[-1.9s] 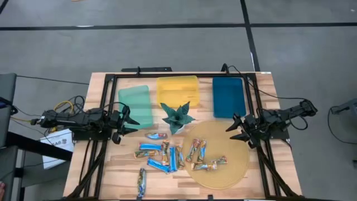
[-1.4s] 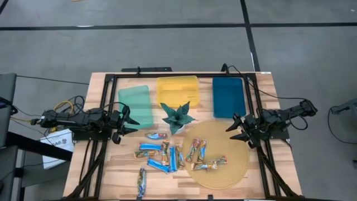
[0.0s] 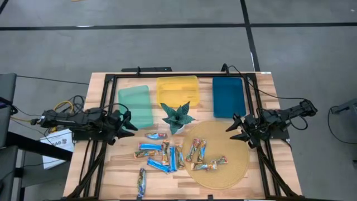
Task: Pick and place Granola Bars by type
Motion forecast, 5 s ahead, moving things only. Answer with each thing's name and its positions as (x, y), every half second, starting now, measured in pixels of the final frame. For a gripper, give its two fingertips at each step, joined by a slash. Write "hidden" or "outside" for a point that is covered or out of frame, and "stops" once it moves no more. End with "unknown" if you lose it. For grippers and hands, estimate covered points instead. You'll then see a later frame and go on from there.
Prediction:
robot's left gripper: (138, 130)/(135, 135) (139, 125)/(137, 131) (149, 126)/(148, 132) (154, 134)/(153, 140) (157, 134)/(155, 141) (156, 130)/(155, 137) (155, 137)/(154, 138) (154, 140)/(154, 140) (156, 131)/(155, 138) (154, 128)/(153, 137) (152, 132)/(152, 137)

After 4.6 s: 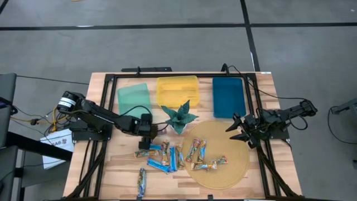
blue and silver granola bar: (156, 133) (155, 134) (157, 134) (157, 128) (153, 123) (147, 113) (142, 100) (139, 88) (147, 88) (156, 88) (161, 90)
robot's left gripper: (153, 128)/(152, 137) (152, 133)/(152, 137) (155, 138)/(155, 140) (156, 132)/(156, 133) (149, 127)/(149, 129) (146, 118)/(146, 119) (138, 103)/(138, 103) (141, 90)/(142, 91) (160, 85)/(161, 85) (163, 87)/(164, 87) (161, 87)/(164, 87)

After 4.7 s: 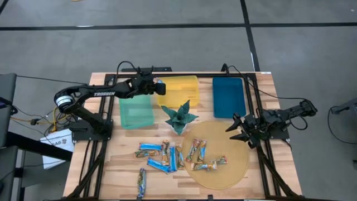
blue and silver granola bar: (159, 88) (162, 91) (165, 93) (168, 95) stops
robot's left gripper: (162, 86)/(164, 86) (161, 87)/(165, 88) (164, 92)/(167, 94) (150, 96)/(152, 100) (144, 121)/(144, 127) (144, 141)/(142, 147) (152, 145)/(150, 150) (153, 142)/(152, 147) (150, 141)/(150, 146) (150, 143)/(150, 146) (157, 146)/(157, 146)

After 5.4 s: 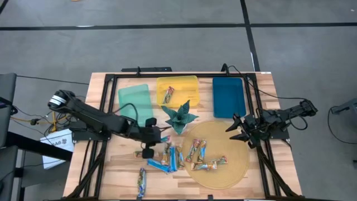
blue and silver granola bar: (160, 141) (156, 127) (155, 114) (152, 84) (150, 73) (158, 80) (166, 87) stops
robot's left gripper: (163, 141)/(163, 141) (161, 126)/(161, 126) (160, 115)/(160, 116) (155, 81)/(156, 82) (151, 72)/(152, 72) (165, 82)/(165, 82) (166, 86)/(167, 86) (164, 87)/(166, 87) (163, 86)/(166, 87) (164, 81)/(166, 83) (160, 92)/(162, 95)

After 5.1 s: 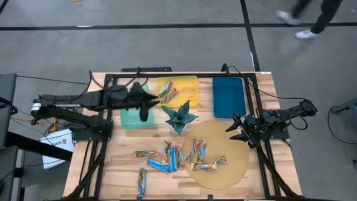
orange and blue granola bar: (147, 154) (147, 154) (147, 154) (147, 154) (147, 154) (147, 154) (147, 154) (147, 153) (149, 147) (150, 130) (143, 113)
robot's left gripper: (159, 98)/(160, 102) (151, 131)/(151, 136) (145, 144)/(144, 149) (144, 146)/(144, 151) (145, 149)/(145, 155) (145, 149)/(144, 156) (144, 149)/(143, 156) (145, 154)/(145, 155) (152, 147)/(153, 148) (151, 131)/(151, 132) (143, 118)/(143, 119)

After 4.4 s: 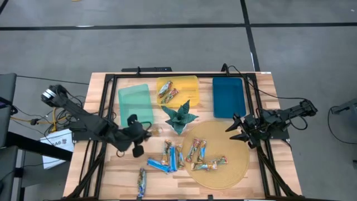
orange and blue granola bar: (152, 133) (145, 117) (138, 100) (136, 92) (137, 94) (137, 97) (134, 99) stops
robot's left gripper: (152, 134)/(152, 135) (145, 122)/(145, 123) (136, 101)/(137, 102) (131, 93)/(132, 94) (130, 94)/(131, 94) (133, 93)/(133, 95) (132, 92)/(134, 96) (138, 94)/(140, 99) (142, 127)/(140, 132) (133, 154)/(129, 159) (145, 168)/(144, 173)

